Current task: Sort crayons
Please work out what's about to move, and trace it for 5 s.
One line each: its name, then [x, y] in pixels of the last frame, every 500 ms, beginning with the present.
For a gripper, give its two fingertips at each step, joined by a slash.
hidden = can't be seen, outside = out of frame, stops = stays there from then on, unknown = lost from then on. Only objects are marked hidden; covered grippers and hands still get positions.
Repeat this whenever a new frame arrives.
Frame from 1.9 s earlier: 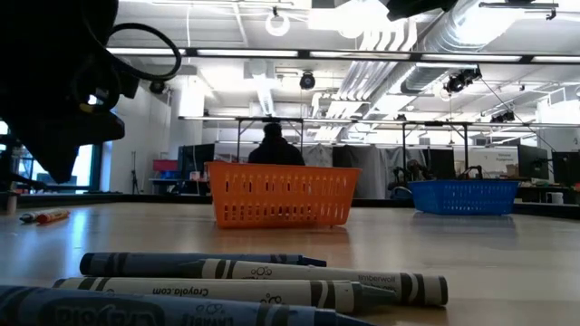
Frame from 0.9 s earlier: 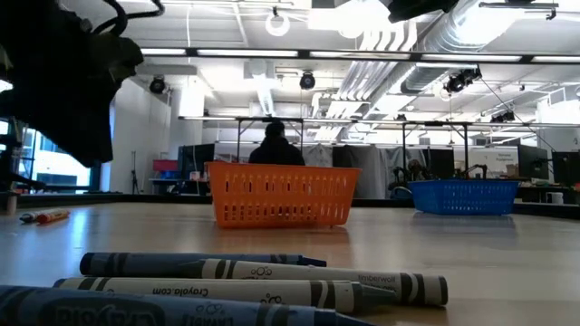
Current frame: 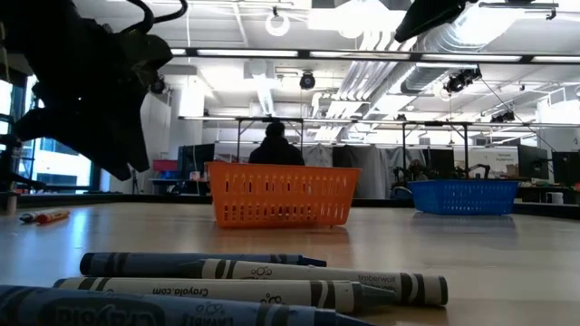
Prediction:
orange crayon: [53, 216] [53, 216] [53, 216] [53, 216] [52, 216] [74, 214] [72, 214] [72, 212] stops
gray crayon: [42, 216] [42, 216] [42, 216] [42, 216] [42, 216] [46, 214] [49, 213] [54, 212] [57, 210] stops
robot's left gripper: [130, 179]/[144, 173] [129, 180]/[142, 173] [81, 224]/[98, 222] [67, 188]/[81, 190] [44, 205]/[58, 209] [43, 218]/[58, 222] [50, 200]/[63, 206] [67, 188]/[75, 196] [60, 213]/[63, 222] [67, 204]/[70, 212] [94, 189]/[96, 197]
robot's right gripper: [398, 34]/[397, 40] [402, 36]/[401, 43] [417, 52]/[417, 58] [416, 51]/[415, 57] [416, 52]/[415, 57] [415, 52]/[415, 57] [413, 50]/[413, 55] [410, 46]/[410, 52] [405, 41]/[406, 48] stops

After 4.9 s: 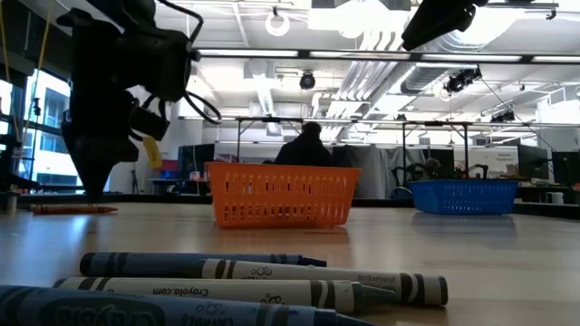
orange crayon: [75, 210] [75, 210] [75, 210] [74, 209] [152, 138] [245, 26] [249, 25] [266, 63] [277, 128] hidden hidden
robot's left gripper: [91, 192]/[94, 199] [92, 194]/[92, 201] [69, 218]/[67, 222] [63, 222]/[63, 222] [125, 177]/[125, 177] [253, 22]/[253, 21] [257, 23]/[257, 23] [272, 53]/[272, 52] [280, 152]/[281, 151] [277, 158]/[285, 152] [167, 127]/[171, 125]
robot's right gripper: [405, 41]/[406, 48] [405, 41]/[406, 48] [405, 41]/[406, 48] [405, 40]/[405, 48] [405, 40]/[406, 48] [356, 2]/[360, 12] outside [362, 19]/[367, 27] [408, 29]/[410, 36] [419, 23]/[419, 32] [422, 24]/[421, 33]

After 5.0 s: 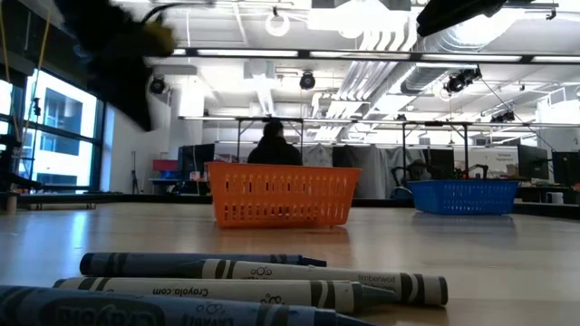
gray crayon: [58, 206] [58, 206] [58, 206] [58, 206] [58, 206] [58, 206] [54, 207] [100, 193] [215, 102] [263, 37] [264, 21]
robot's left gripper: [153, 131]/[157, 130] [54, 168]/[56, 173] [71, 181]/[77, 187] [69, 187]/[78, 192] [53, 198]/[65, 203] [43, 216]/[51, 220] [49, 210]/[50, 210] [102, 193]/[102, 193] [220, 101]/[220, 101] [273, 38]/[273, 38] [269, 14]/[269, 14]
robot's right gripper: [422, 24]/[421, 33] [418, 25]/[418, 34] [420, 26]/[420, 35] [428, 36]/[427, 43] [434, 44]/[432, 50] [435, 46]/[433, 51] [435, 46]/[433, 51] [435, 46]/[433, 51] [426, 41]/[427, 46] outside/[375, 8] outside

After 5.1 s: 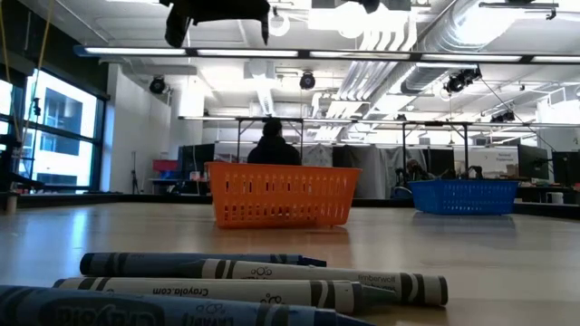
gray crayon: [265, 17] [266, 14] [266, 11] [269, 6] [269, 6] [270, 9] [307, 37] [396, 100] [450, 169] [456, 177] [459, 179]
robot's left gripper: [268, 13]/[268, 13] [268, 9]/[268, 9] [268, 7]/[268, 7] [269, 1]/[269, 1] outside [269, 3]/[269, 3] [266, 11]/[271, 2] [263, 18]/[269, 9] [256, 38]/[262, 29] stops
robot's right gripper: outside outside outside outside outside outside [265, 22]/[265, 22] [404, 107]/[404, 107] [444, 166]/[444, 165] [446, 178]/[446, 178] [441, 178]/[442, 178]

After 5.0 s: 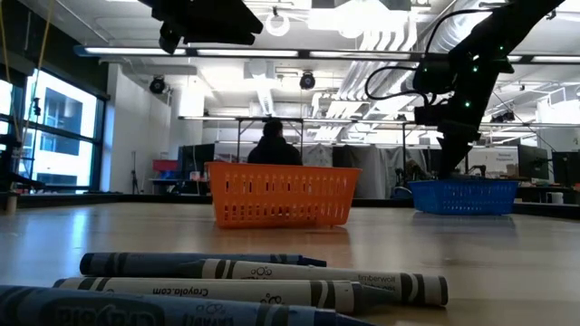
robot's left gripper: [256, 39]/[262, 30] [257, 42]/[263, 33] [260, 44]/[265, 34] [251, 68]/[258, 58] [264, 48]/[270, 35] [288, 82]/[296, 69] outside outside outside outside outside
robot's right gripper: [441, 178]/[442, 178] [440, 178]/[442, 178] [413, 156]/[416, 159] [379, 60]/[370, 73] outside/[363, 4] outside outside outside outside outside outside

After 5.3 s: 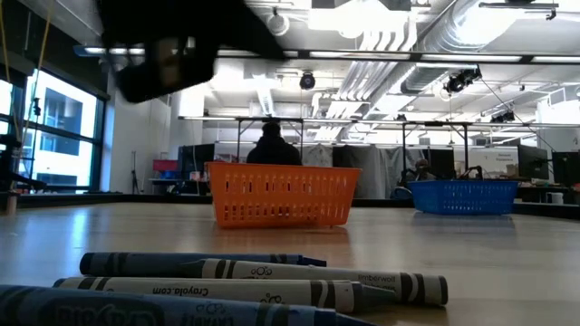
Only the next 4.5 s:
blue crayon: [203, 264] [203, 264] [204, 262] [205, 259] [214, 245] [250, 202] hidden hidden hidden hidden
robot's left gripper: [304, 55]/outside [155, 197]/[122, 188] [166, 278]/[141, 289] [166, 294]/[151, 309] [156, 303]/[155, 304] [217, 193]/[217, 193] outside outside outside outside

